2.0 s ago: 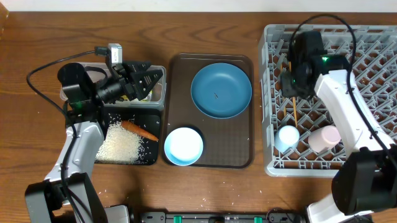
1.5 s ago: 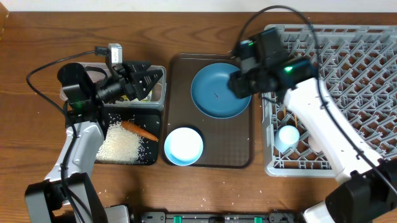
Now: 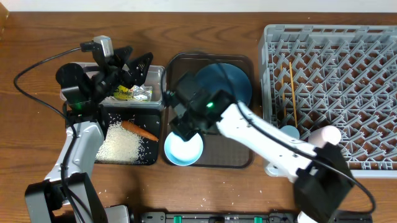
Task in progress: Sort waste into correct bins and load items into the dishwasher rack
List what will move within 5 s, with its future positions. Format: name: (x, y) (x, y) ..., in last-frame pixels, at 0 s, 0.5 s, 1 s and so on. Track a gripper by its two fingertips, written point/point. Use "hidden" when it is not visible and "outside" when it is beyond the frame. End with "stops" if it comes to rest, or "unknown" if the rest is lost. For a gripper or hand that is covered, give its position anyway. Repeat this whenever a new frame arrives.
small light blue bowl: (184, 146) (184, 146) (184, 146) (184, 146) (184, 146) (184, 145) (185, 144) (232, 100) (293, 73) (299, 64) (291, 67)
right gripper: (171, 128)/(185, 141) (164, 143)/(178, 155) (160, 155)/(172, 166) (163, 155)/(174, 164) (167, 155)/(176, 163) (169, 155)/(177, 161) (171, 155)/(178, 160) (227, 108)/(232, 113) (288, 73)/(292, 78) (299, 63)/(301, 66) (296, 66)/(297, 69)

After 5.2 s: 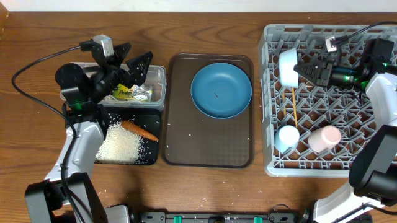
small light blue bowl: (288, 68) (302, 71) (304, 76) stops
right gripper: (294, 67)/(295, 70) (313, 74)/(314, 77) (322, 81)/(323, 86) (327, 75)/(329, 84) (316, 73)/(320, 82) (281, 76)/(286, 84) (245, 79)/(252, 87) (236, 83)/(243, 90) (237, 84)/(243, 90) (239, 85)/(244, 90) (244, 83)/(249, 88)

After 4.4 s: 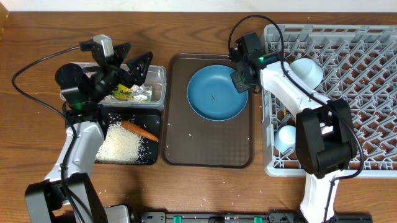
dark blue plate: (218, 93) (224, 92) (230, 91) (233, 93) (237, 91) (245, 83) (253, 80) (265, 77) (307, 69) (368, 67) (395, 74)
right gripper: (238, 85)/(243, 90) (243, 83)/(248, 88) (246, 82)/(251, 87) (242, 80)/(247, 85) (241, 73)/(246, 78) (249, 65)/(254, 69) (258, 61)/(262, 65) (269, 56)/(273, 60) (312, 47)/(315, 52) (375, 43)/(377, 48) (392, 48)/(395, 53)

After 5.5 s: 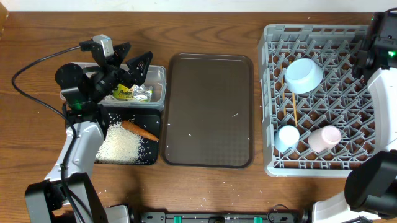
dark blue plate: hidden hidden hidden (383, 88) (359, 89) (345, 96) (339, 106) stops
right gripper: outside outside outside (380, 55)/(383, 59) (356, 46)/(351, 60) (342, 42)/(332, 62) (336, 46)/(326, 64) (270, 62)/(276, 85) (262, 64)/(270, 86) (263, 65)/(271, 88) (297, 100)/(326, 115)

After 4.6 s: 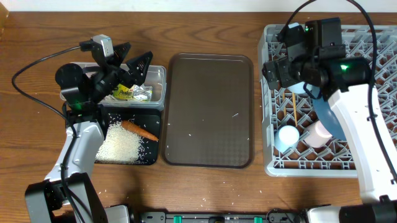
left gripper: (130, 43)/(152, 53) (130, 43)/(152, 53) (130, 43)/(152, 52) (129, 43)/(152, 52) (129, 43)/(151, 51) (129, 43)/(151, 51) (129, 43)/(151, 51) (129, 43)/(151, 51) (129, 44)/(151, 52) (132, 58)/(154, 67) (143, 98)/(167, 123)
right gripper: (264, 66)/(271, 89) (305, 109)/(340, 122) (330, 142)/(385, 143) (299, 133)/(347, 123) (288, 123)/(329, 115) (289, 124)/(329, 119) (290, 125)/(328, 123) (291, 125)/(328, 126) stops

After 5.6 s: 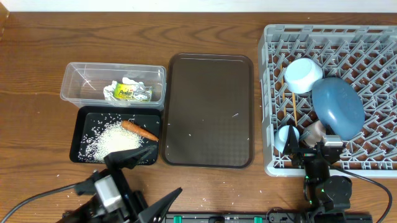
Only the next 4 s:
left gripper: (156, 146)/(182, 189) (157, 138)/(183, 168) (147, 126)/(174, 144) (130, 117)/(159, 126) (128, 122)/(158, 123) (125, 126)/(157, 124) (122, 125)/(156, 124) stops

